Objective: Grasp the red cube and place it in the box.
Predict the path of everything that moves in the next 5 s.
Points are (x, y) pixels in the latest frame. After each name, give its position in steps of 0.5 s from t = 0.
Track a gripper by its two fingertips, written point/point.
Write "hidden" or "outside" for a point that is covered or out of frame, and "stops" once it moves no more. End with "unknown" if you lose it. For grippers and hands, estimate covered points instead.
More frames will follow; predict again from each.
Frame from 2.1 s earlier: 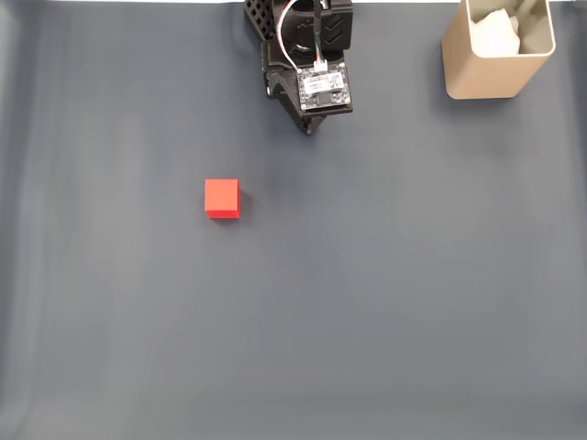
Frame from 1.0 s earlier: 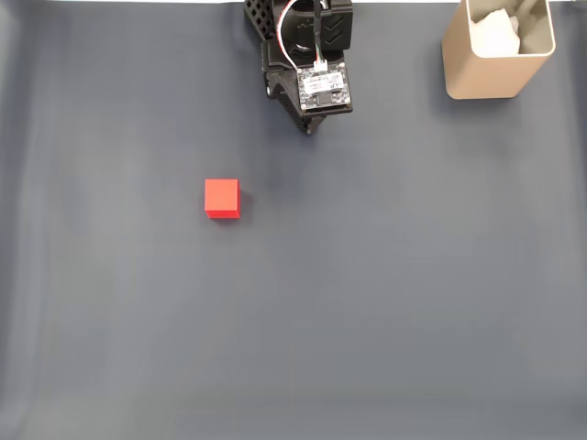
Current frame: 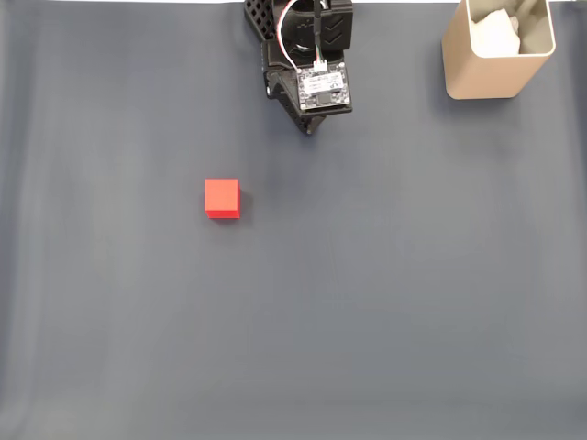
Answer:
black robot gripper: (306, 133)/(311, 134) (300, 133)/(305, 135) (297, 143)/(302, 145) (299, 161)/(305, 162) (265, 160)/(272, 162) (211, 144)/(217, 148) (181, 135)/(197, 143) (179, 139)/(222, 154) (176, 146)/(250, 166) (176, 156)/(259, 178) (177, 171)/(257, 194)

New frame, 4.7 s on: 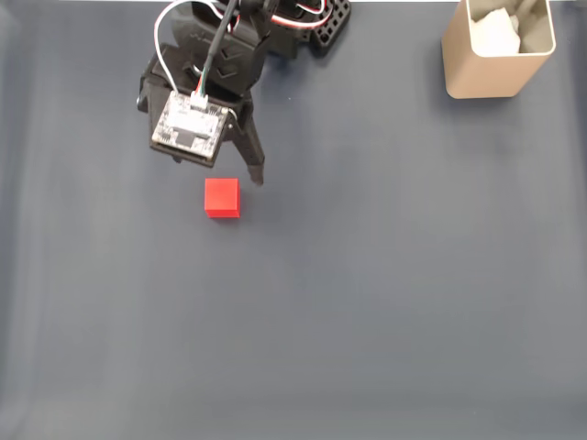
black robot gripper: (177, 161)/(259, 184) (177, 178)/(256, 200) (186, 179)/(262, 198) (195, 181)/(268, 199) (201, 187)/(273, 205) (203, 191)/(274, 210) (205, 195)/(275, 214) (207, 197)/(277, 216) (207, 197)/(274, 216) (209, 197)/(263, 213) (213, 198)/(249, 207)

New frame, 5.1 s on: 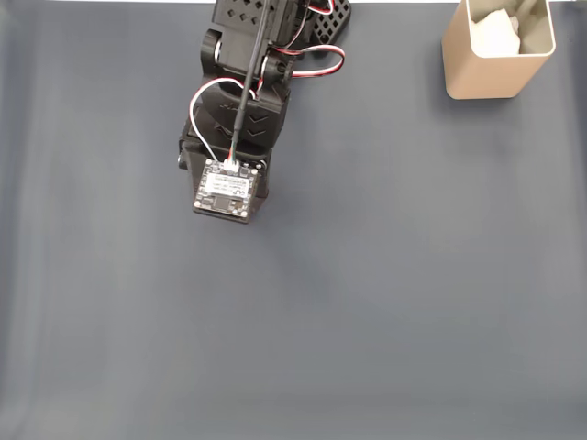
red cube: hidden hidden (319, 192) (394, 157) (468, 112) (504, 75) (513, 43) (522, 10) (521, 1) stops
black robot gripper: (215, 198)/(250, 206) (240, 199)/(279, 204) (287, 203)/(333, 204) (377, 175)/(421, 160) (459, 130)/(493, 105) (502, 92)/(526, 64) (515, 59)/(530, 35) (528, 25)/(535, 6) (526, 6)/(530, 0) (522, 0)/(525, 0) (530, 12)/(533, 0)

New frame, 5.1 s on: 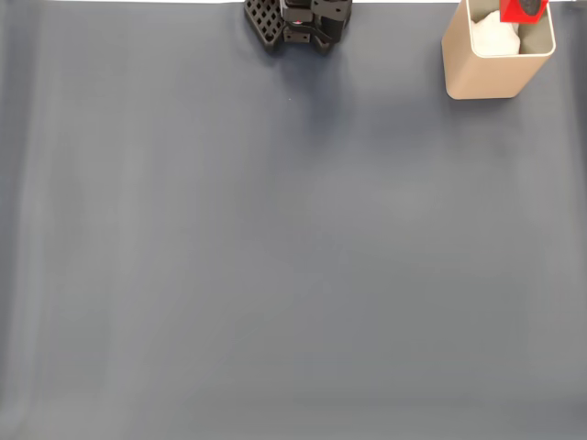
red cube: (524, 1) (523, 6) (530, 4) (531, 6) (511, 28) (495, 47) (495, 47) (495, 47) (495, 47) hidden hidden
black robot gripper: (532, 15)/(536, 0) (530, 22)/(535, 0) (537, 18)/(542, 0) (540, 13)/(547, 0) (532, 11)/(552, 0) (521, 10)/(553, 0) (521, 13)/(553, 0) (522, 15)/(548, 0) (533, 15)/(542, 5) (526, 46)/(532, 39) (514, 85)/(521, 79)

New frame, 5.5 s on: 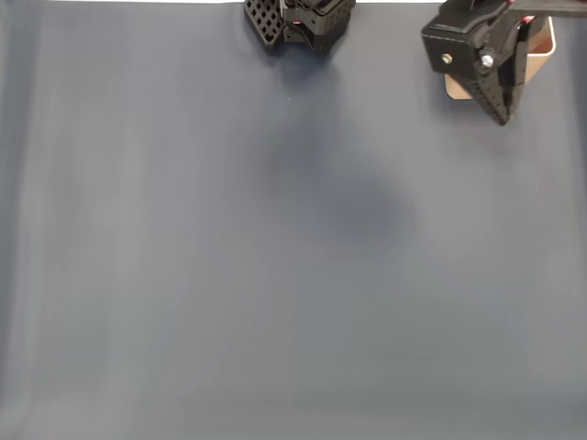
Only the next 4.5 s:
black robot gripper: (503, 125)/(509, 120) (454, 174)/(464, 170) (388, 207)/(399, 205) (322, 222)/(333, 223) (285, 212)/(293, 214) (281, 192)/(288, 194) (286, 173)/(292, 175) (293, 156)/(298, 157) (294, 135)/(299, 137) (300, 133)/(305, 135)

